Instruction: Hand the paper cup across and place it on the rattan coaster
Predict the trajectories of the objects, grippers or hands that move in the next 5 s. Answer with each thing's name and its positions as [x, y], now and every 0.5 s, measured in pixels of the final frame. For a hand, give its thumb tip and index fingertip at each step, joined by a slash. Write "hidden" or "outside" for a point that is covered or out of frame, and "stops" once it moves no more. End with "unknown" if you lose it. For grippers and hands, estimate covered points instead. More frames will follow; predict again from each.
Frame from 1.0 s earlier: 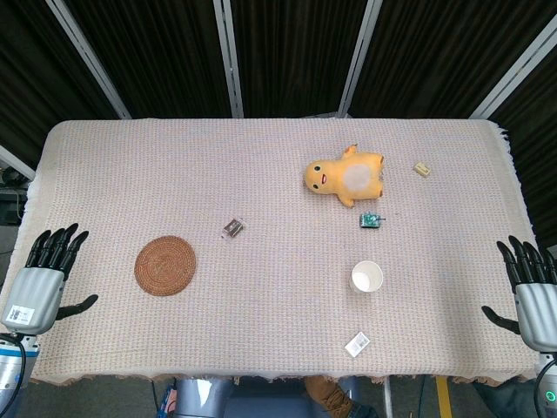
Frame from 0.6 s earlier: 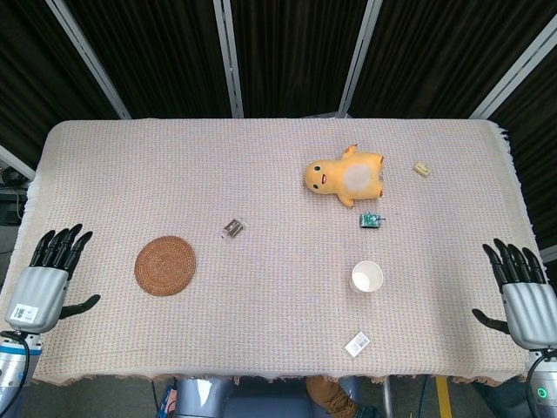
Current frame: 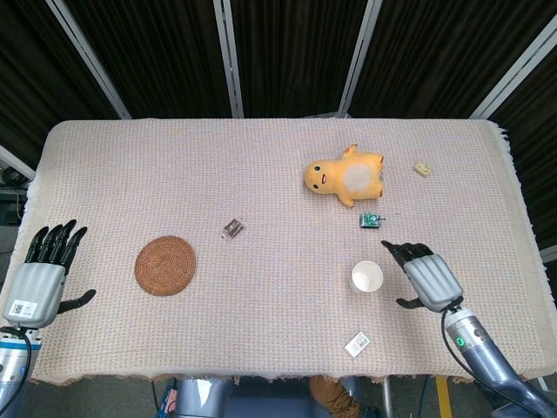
white paper cup: [366, 277] [366, 277] [349, 273] [293, 266] [271, 275] [272, 273] [272, 273] [272, 273] [271, 274] [269, 276] [234, 259]
left robot hand: [95, 291]/[86, 227] [91, 288]/[81, 225] [91, 289]/[81, 225] [87, 286]/[74, 222] [82, 284]/[67, 220] [97, 287]/[88, 224] [163, 291]/[181, 237] [228, 294]/[261, 253] [255, 289]/[287, 253] [263, 288]/[287, 261] [228, 273]/[249, 241]
right robot hand: [398, 300]/[382, 242] [379, 296]/[366, 253] [360, 286]/[350, 253] [305, 279]/[294, 247] [293, 292]/[274, 251] [340, 294]/[316, 239] [411, 292]/[406, 234] [446, 288]/[450, 227] [455, 283]/[463, 221] [458, 281]/[467, 218] [454, 284]/[463, 221]

